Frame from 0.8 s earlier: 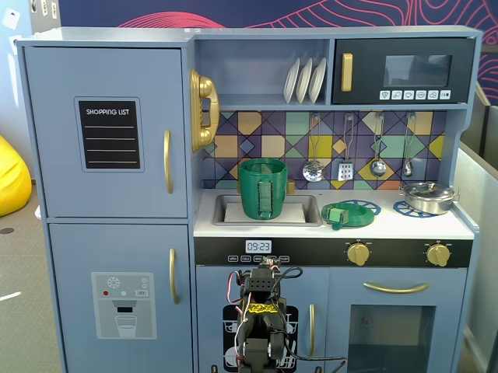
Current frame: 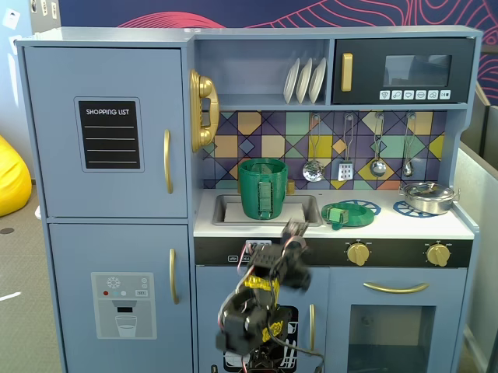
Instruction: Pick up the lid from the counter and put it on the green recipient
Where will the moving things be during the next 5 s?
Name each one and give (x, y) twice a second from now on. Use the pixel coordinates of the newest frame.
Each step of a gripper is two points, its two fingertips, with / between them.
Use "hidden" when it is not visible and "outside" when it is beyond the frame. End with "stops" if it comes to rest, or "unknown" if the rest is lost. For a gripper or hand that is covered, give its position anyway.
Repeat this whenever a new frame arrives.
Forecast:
green round lid: (348, 214) (348, 214) (348, 214) (348, 214) (334, 190) (318, 160) (282, 149) (265, 151) (264, 155) (264, 160) (263, 165)
black robot gripper: (293, 270)/(307, 273) (323, 227)/(343, 229) (330, 215)/(349, 217) (329, 212)/(345, 215) (319, 190)/(333, 192) (306, 163)/(320, 165) (275, 154)/(290, 154) (261, 155)/(275, 155) (259, 158)/(275, 158) (257, 162)/(276, 162) (256, 175)/(277, 175)

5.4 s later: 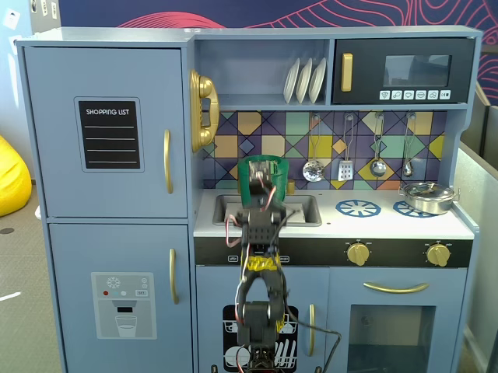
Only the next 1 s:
black robot gripper: (257, 208)/(277, 208) (260, 270)/(270, 270) (261, 288)/(267, 288)

